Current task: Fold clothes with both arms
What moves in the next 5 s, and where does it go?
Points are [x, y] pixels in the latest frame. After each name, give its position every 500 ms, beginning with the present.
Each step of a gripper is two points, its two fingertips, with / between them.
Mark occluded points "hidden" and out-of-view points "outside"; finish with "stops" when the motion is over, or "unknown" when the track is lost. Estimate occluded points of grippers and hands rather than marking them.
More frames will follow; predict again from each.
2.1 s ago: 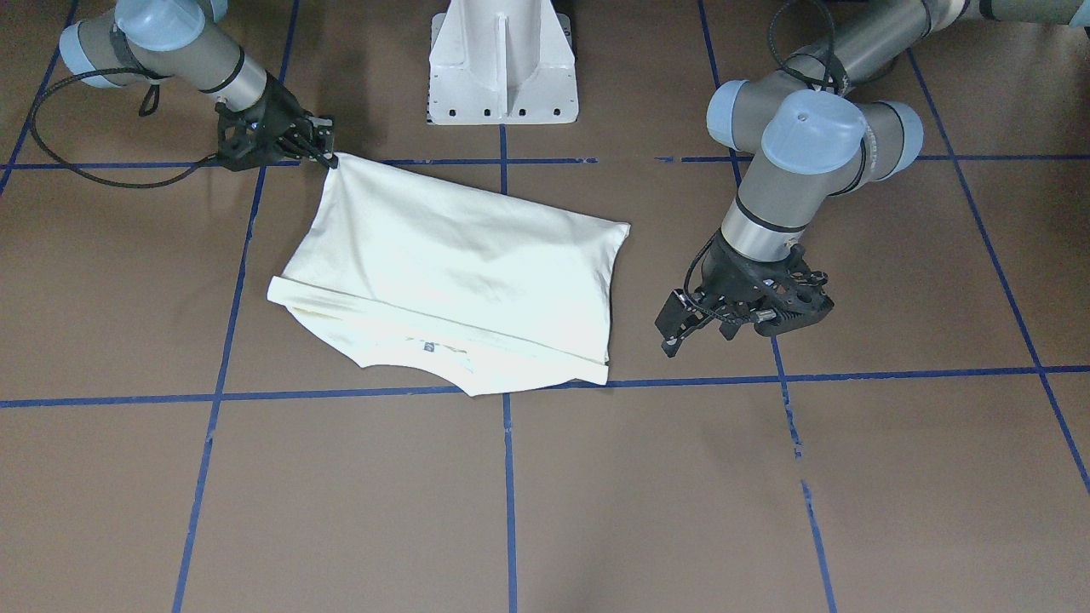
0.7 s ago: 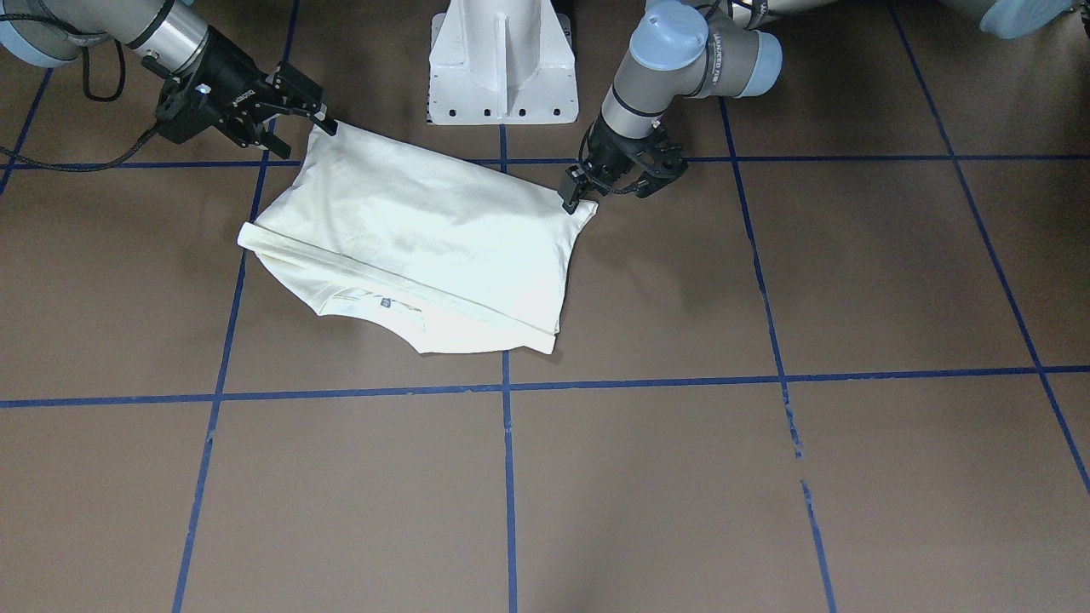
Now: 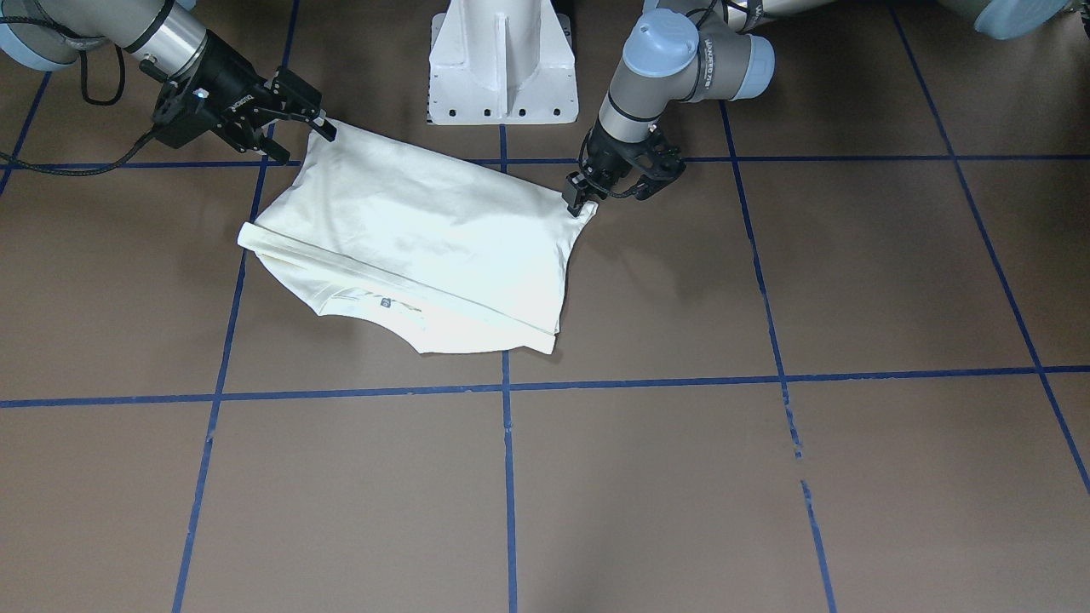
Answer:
white T-shirt: [422, 243] [422, 243] [433, 249] [454, 273] [479, 310] [498, 339] stops
robot's left gripper: [598, 199]/[573, 214] [588, 209]/[583, 212] [594, 221]/[593, 222] [624, 285]/[623, 286] [624, 390]/[623, 391] [612, 463]/[611, 464] [625, 476]/[614, 480] [672, 444]/[616, 461] [696, 342]/[634, 352] [696, 284]/[634, 288] [698, 278]/[636, 282]
robot's right gripper: [336, 140]/[293, 162] [335, 142]/[291, 164] [332, 148]/[288, 168] [326, 153]/[282, 172] [317, 165]/[273, 183] [315, 173]/[271, 190] [318, 178]/[273, 194] [328, 204]/[280, 216] [396, 218]/[340, 223] [466, 206]/[409, 206] [463, 209]/[409, 206]

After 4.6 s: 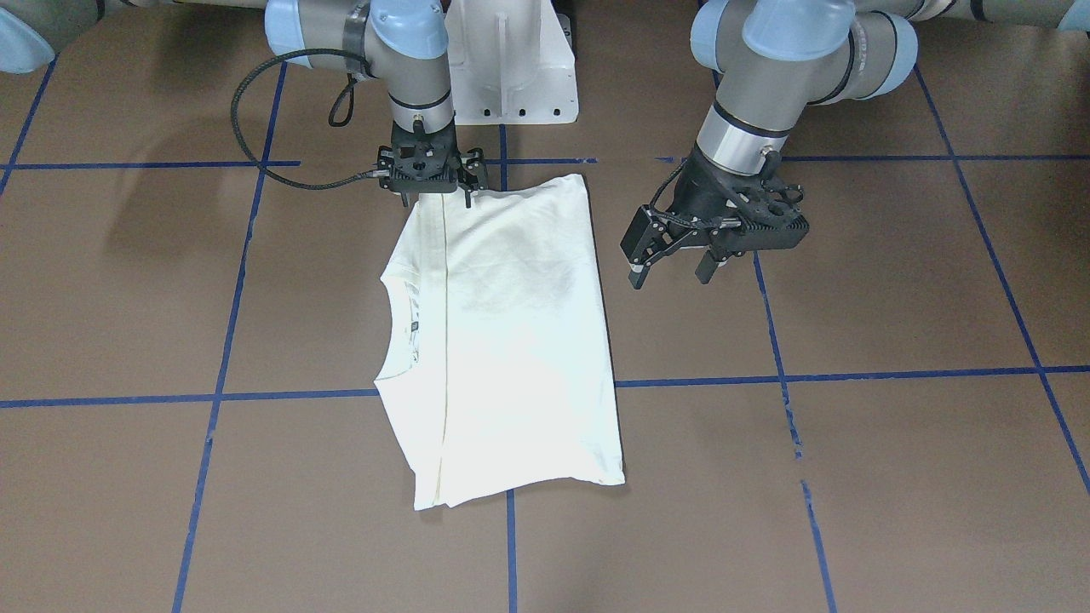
robot's left gripper: [697, 282]/[635, 286] [698, 277]/[636, 281] [698, 276]/[637, 280] [699, 276]/[638, 280] [697, 275]/[636, 279] [694, 273]/[633, 277] [685, 268]/[624, 270] [681, 267]/[620, 269] [683, 268]/[622, 270] [684, 270]/[624, 272] [650, 232]/[600, 244]
robot's right gripper: [468, 207]/[412, 206] [462, 210]/[407, 207] [454, 210]/[400, 205] [451, 208]/[397, 203] [446, 208]/[391, 202] [440, 210]/[385, 203] [421, 212]/[365, 204] [397, 224]/[339, 214] [420, 233]/[358, 228] [456, 270]/[393, 270] [462, 238]/[398, 242]

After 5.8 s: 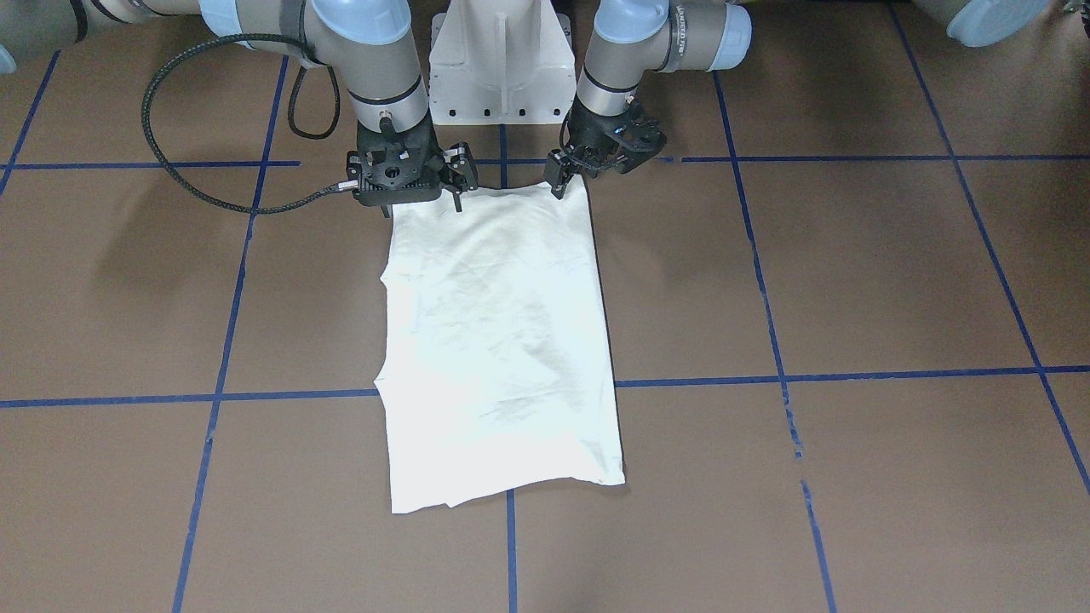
robot's right gripper: [458, 210]/[393, 215] [458, 210]/[393, 215] [457, 210]/[393, 216] [456, 212]/[391, 217] [454, 214]/[389, 219] [450, 215]/[385, 220] [460, 206]/[399, 200] [465, 206]/[416, 188] stops

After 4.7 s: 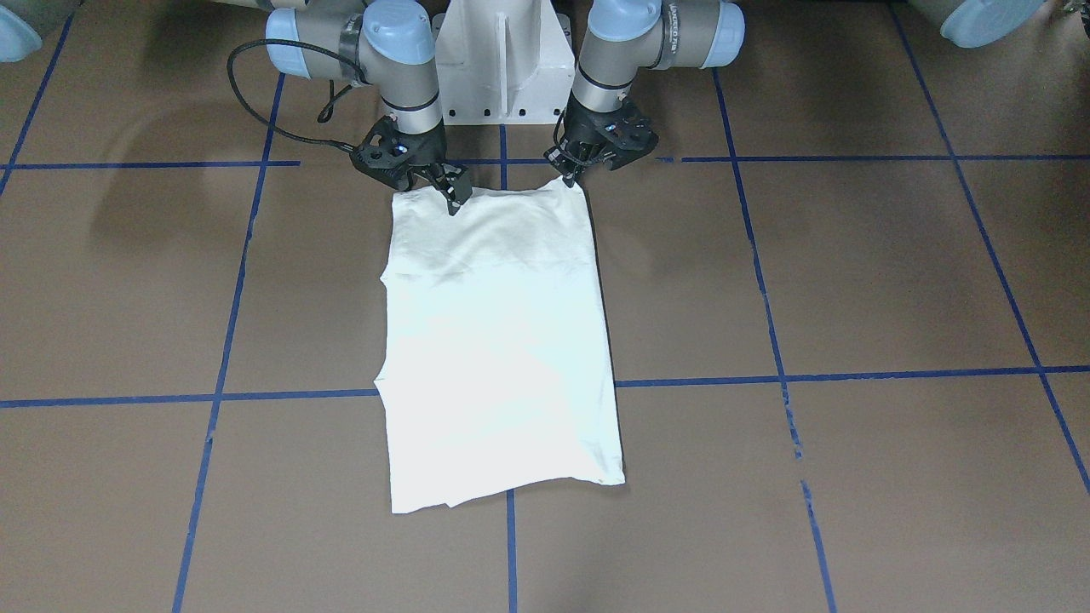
white T-shirt: [497, 344] [497, 344] [497, 344] [497, 344] [497, 344] [497, 343] [496, 340] [494, 338] [506, 302] [521, 269] [526, 285]
robot's left gripper: [569, 185]/[568, 186] [569, 185]/[568, 186] [569, 185]/[568, 186] [569, 185]/[568, 186] [570, 186]/[569, 186] [569, 185]/[568, 186] [570, 186]/[568, 186] [569, 181]/[567, 182] [574, 140]/[573, 141] [584, 83]/[583, 84] [587, 107]/[585, 108]
robot's right gripper: [455, 214]/[412, 192] [454, 214]/[411, 192] [446, 216]/[404, 193] [446, 215]/[403, 192] [444, 214]/[411, 197] [444, 214]/[412, 198] [433, 210]/[430, 209] [438, 207]/[436, 206] [442, 186]/[441, 185] [452, 123]/[450, 122] [467, 162]/[466, 161]

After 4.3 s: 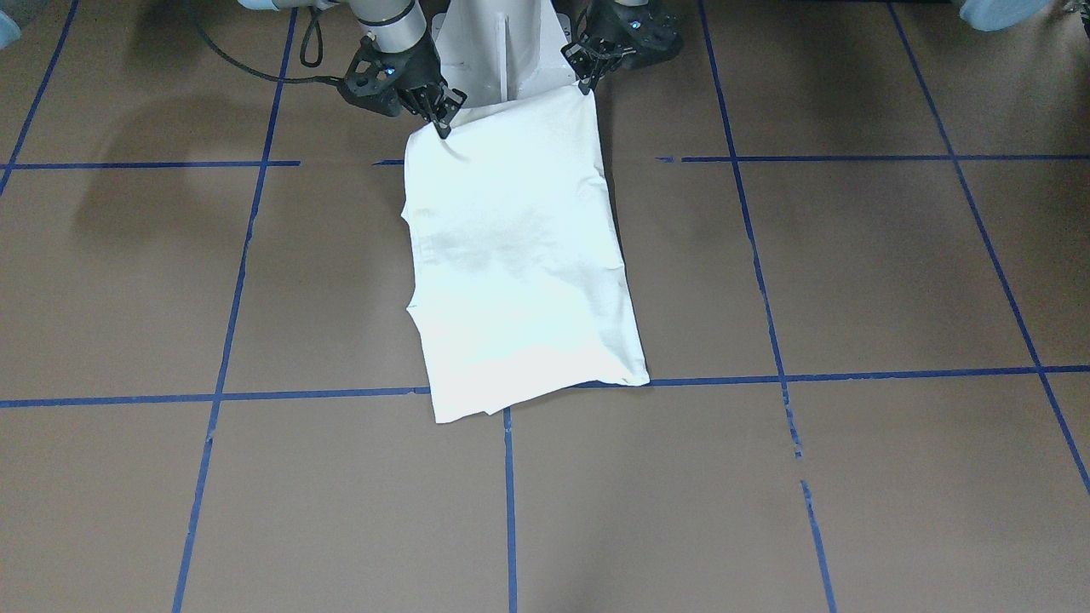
white T-shirt: [519, 262] [524, 279] [529, 295] [530, 310] [529, 323] [528, 329] [528, 329] [528, 329] [528, 329] [532, 318] [536, 306]
robot's left gripper: [585, 96]/[583, 96] [583, 87]/[582, 88] [596, 160]/[594, 160] [623, 278]/[622, 279] [660, 346]/[634, 357] [676, 338]/[622, 350] [640, 331]/[595, 333] [620, 319]/[580, 318] [600, 290]/[560, 287] [591, 251]/[551, 244] [592, 203]/[554, 194]
robot's right gripper: [447, 143]/[445, 143] [464, 135]/[463, 135] [469, 213]/[468, 213] [489, 319]/[488, 318] [486, 376]/[462, 365] [463, 413]/[406, 388] [402, 422]/[341, 399] [365, 413]/[301, 390] [358, 410]/[294, 388] stops

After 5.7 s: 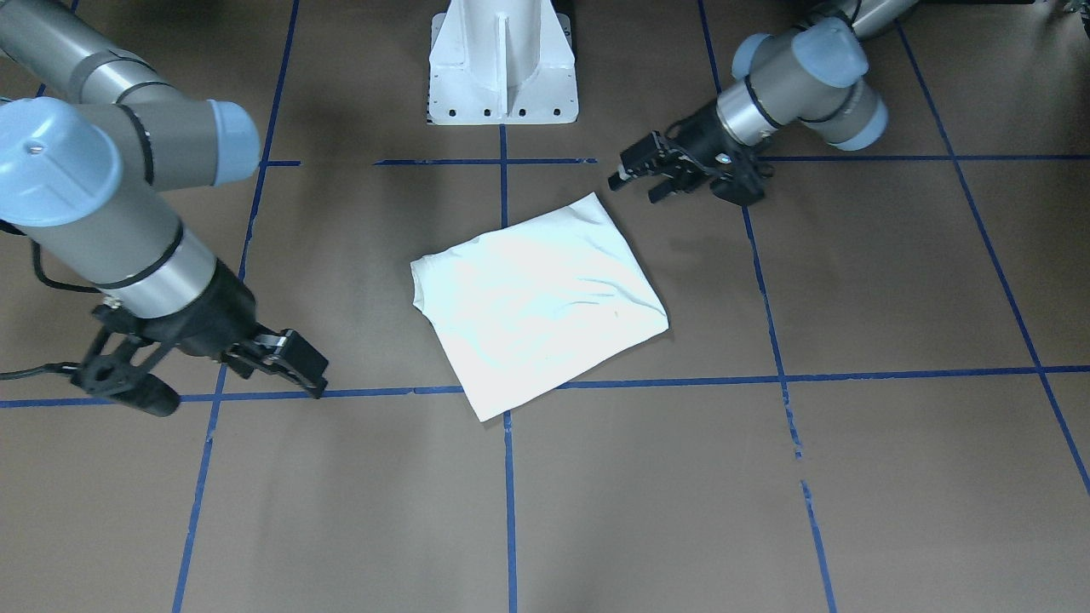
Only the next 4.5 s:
robot's left gripper: [678, 223]/[638, 210] [864, 307]/[808, 297] outside/[1076, 311] outside outside outside outside stops
robot's right gripper: [288, 395]/[222, 380] [127, 405]/[51, 402] outside outside outside outside outside outside stops

